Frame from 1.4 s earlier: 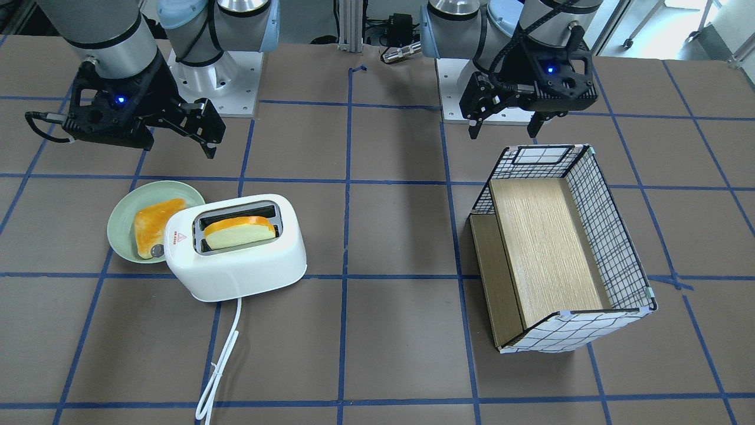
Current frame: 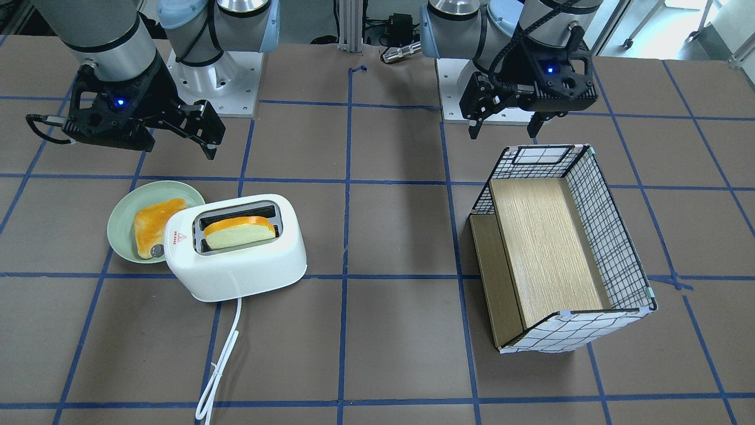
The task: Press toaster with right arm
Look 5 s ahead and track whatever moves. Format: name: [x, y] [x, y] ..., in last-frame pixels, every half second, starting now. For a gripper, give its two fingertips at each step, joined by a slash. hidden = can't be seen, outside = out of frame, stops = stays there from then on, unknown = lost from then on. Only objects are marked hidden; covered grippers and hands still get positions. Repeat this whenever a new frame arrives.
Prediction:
robot's right gripper: [211, 155]/[154, 147] [211, 155]/[154, 148] [209, 156]/[152, 148] [208, 156]/[151, 149] [205, 159]/[148, 151] [183, 170]/[130, 166] [132, 186]/[124, 186] [126, 213]/[126, 213] [140, 233]/[139, 233] [153, 238]/[152, 238] [158, 245]/[158, 245]

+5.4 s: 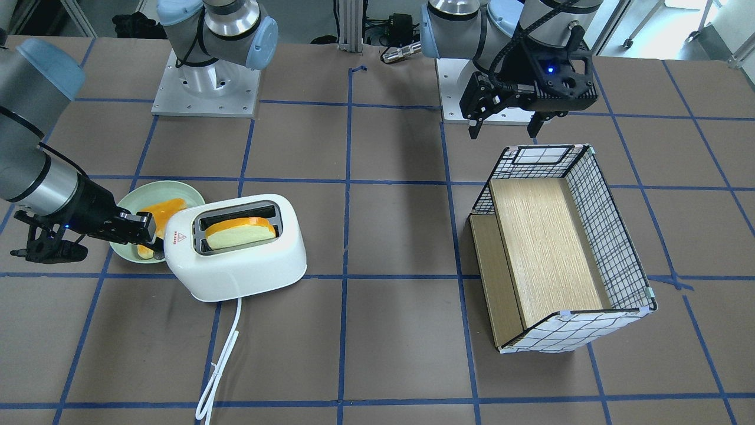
robot's right gripper: [162, 246]/[162, 246] [163, 252]/[162, 252] [164, 257]/[164, 257] [165, 258]/[164, 258] [166, 257]/[166, 257] [153, 250]/[145, 250] [135, 216]/[92, 215] [153, 190]/[102, 184] [204, 171]/[151, 165] [213, 151]/[160, 143] [217, 146]/[164, 136]

